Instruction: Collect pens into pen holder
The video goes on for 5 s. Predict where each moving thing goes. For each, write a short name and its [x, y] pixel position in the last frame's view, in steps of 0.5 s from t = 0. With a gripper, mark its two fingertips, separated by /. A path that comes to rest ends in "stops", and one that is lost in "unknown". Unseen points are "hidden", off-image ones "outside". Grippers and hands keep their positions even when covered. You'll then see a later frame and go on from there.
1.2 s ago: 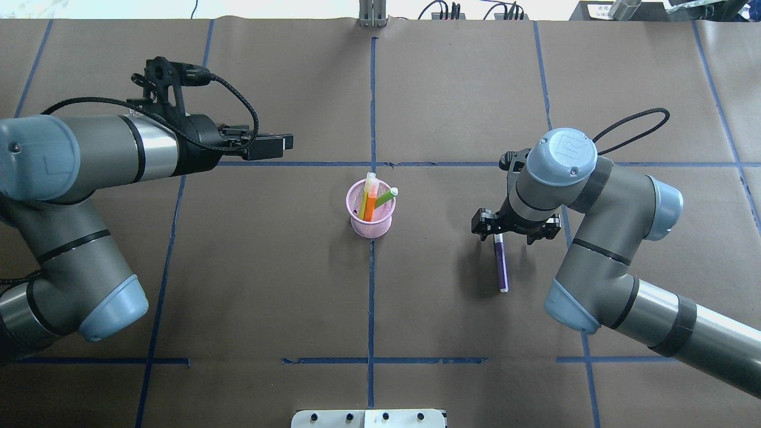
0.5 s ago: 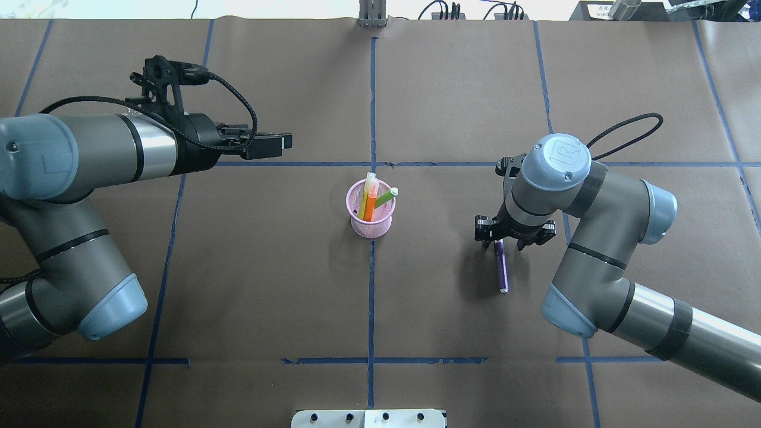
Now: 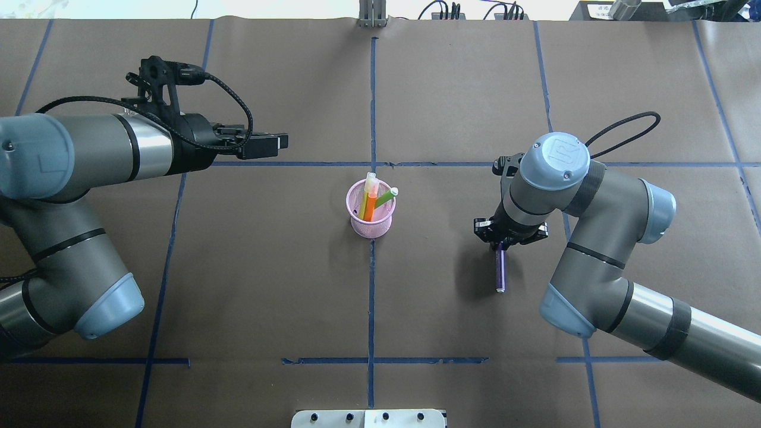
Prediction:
purple pen: [501, 260] [496, 254] [479, 218] [445, 163] [414, 159] [384, 159] [360, 166] [361, 177] [360, 187] hidden hidden
robot's left gripper: [246, 131]/[286, 139] [245, 131]/[285, 140] [235, 144]/[275, 152] [208, 148]/[250, 155] [190, 149]/[232, 159] [180, 151]/[222, 162] [173, 151]/[216, 162] [173, 151]/[215, 162] [173, 150]/[215, 162] [160, 143]/[203, 154] [108, 125]/[151, 138]
robot's right gripper: [492, 244]/[511, 246] [492, 239]/[500, 240] [477, 198]/[486, 199] [443, 133]/[453, 134] [400, 127]/[410, 127] [376, 144]/[386, 142] [354, 149]/[363, 147] [359, 164]/[367, 161] [342, 176]/[369, 167] [333, 178]/[380, 164] [367, 153]/[412, 142]

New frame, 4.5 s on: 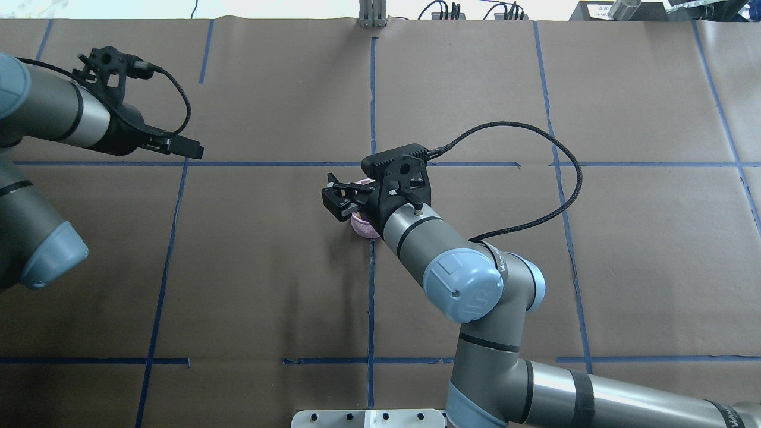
robot's left gripper: [158, 142]/[200, 153] [104, 124]/[147, 137] [43, 109]/[88, 123] outside outside outside outside outside stops
robot's right gripper: [334, 177]/[381, 163] [372, 151]/[417, 140] [488, 110]/[533, 106] [621, 111]/[669, 103] [733, 137]/outside outside outside outside outside outside outside

